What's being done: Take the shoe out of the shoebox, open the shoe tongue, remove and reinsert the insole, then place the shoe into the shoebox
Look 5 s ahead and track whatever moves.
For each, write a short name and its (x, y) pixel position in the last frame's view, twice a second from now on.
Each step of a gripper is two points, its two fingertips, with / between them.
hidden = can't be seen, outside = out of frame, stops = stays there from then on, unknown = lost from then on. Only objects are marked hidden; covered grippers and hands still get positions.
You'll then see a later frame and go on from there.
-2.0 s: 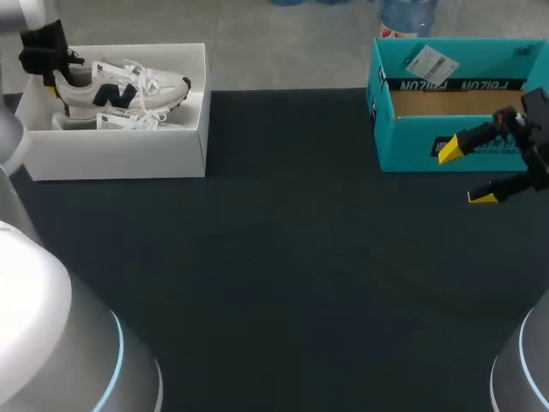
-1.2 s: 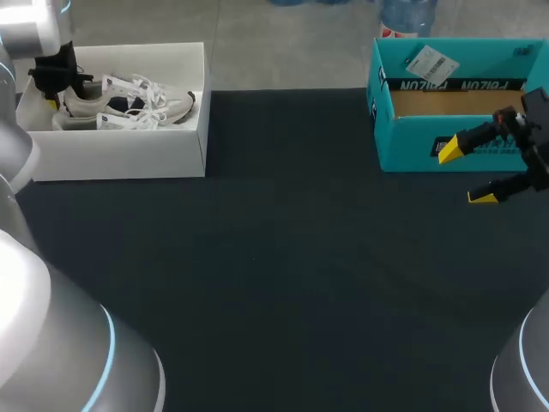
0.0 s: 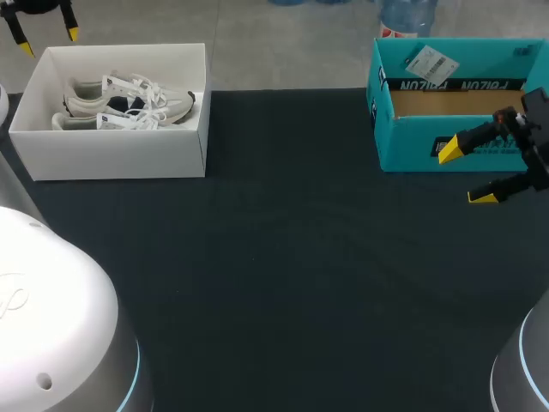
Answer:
white sneaker with black logo: (121, 139) (121, 139) (121, 139) (121, 139) (121, 139) (121, 139) (121, 139) (121, 139) (121, 139) (120, 136) (114, 111)
robot's left gripper: (71, 42)/(33, 54) (68, 36)/(30, 47) (61, 46)/(21, 54) (57, 69)/(16, 75) (59, 73)/(18, 79) (64, 89)/(24, 92) (74, 114)/(36, 113) (78, 131)/(42, 130) (75, 137)/(53, 136) (64, 137)/(58, 137) (54, 116)/(48, 116)

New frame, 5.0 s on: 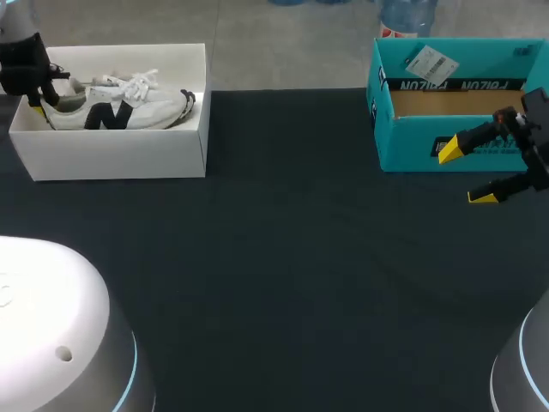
white sneaker with black logo: (114, 111) (106, 73) (102, 52) (100, 49) (100, 50) (120, 54) (140, 77) (160, 100) (180, 123) (220, 148) (260, 173)
robot's left gripper: (54, 116)/(48, 116) (43, 81)/(37, 81) (37, 56)/(31, 56) (35, 53)/(29, 54) (35, 54)/(29, 54) (52, 59)/(46, 59) (58, 66)/(52, 67) (68, 94)/(61, 95) (100, 126)/(92, 126) (137, 150)/(129, 150) (167, 173)/(159, 172)

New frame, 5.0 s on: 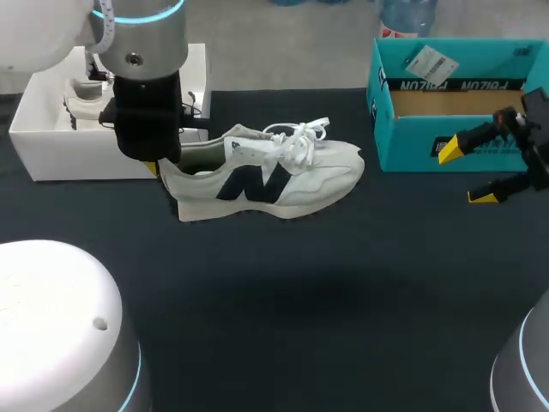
white sneaker with black logo: (260, 173) (270, 194) (275, 235) (280, 267) (282, 280) stops
robot's left gripper: (167, 173)/(159, 172) (181, 192)/(173, 192) (190, 228)/(183, 228) (200, 260)/(194, 259) (208, 273)/(197, 272) (230, 268)/(183, 271) (219, 237)/(174, 259) (216, 236)/(172, 259) (197, 224)/(164, 256) (176, 233)/(157, 271) (171, 232)/(163, 273)

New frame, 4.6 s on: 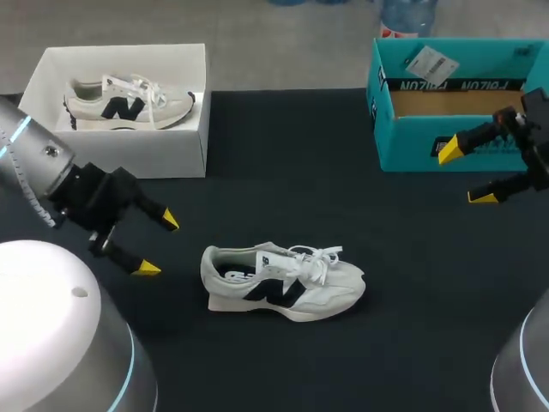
robot's left gripper: (174, 233)/(158, 272) (170, 235)/(163, 276) (174, 241)/(168, 281) (179, 247)/(171, 286) (192, 252)/(185, 288) (195, 260)/(187, 295) (206, 261)/(197, 296) (215, 263)/(205, 298) (222, 266)/(213, 301) (228, 268)/(221, 304) (232, 270)/(225, 303)

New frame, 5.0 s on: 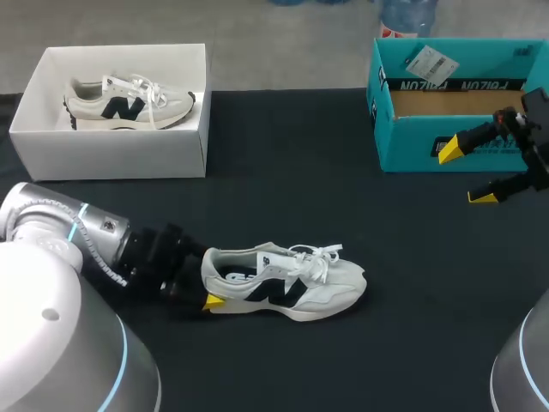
robot's right gripper: (440, 163)/(467, 197) (440, 163)/(467, 197) (440, 163)/(467, 197) (440, 163)/(467, 197) (440, 164)/(467, 197) (404, 173)/(441, 200) (360, 188)/(402, 211) (348, 187)/(391, 209) (330, 203)/(378, 219) (292, 212)/(344, 221) (258, 224)/(309, 227)

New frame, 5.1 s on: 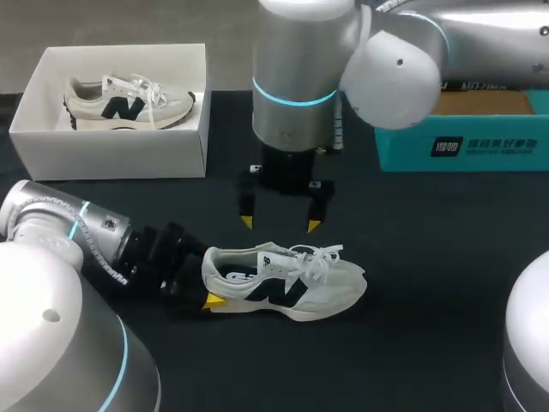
robot's right gripper: (253, 227)/(304, 230) (242, 247)/(292, 245) (245, 254)/(292, 251) (247, 257)/(294, 254) (257, 271)/(303, 265) (272, 272)/(306, 266) (288, 261)/(295, 260) (314, 262)/(316, 262) (342, 272)/(344, 272) (344, 284)/(358, 284) (337, 286)/(367, 288)

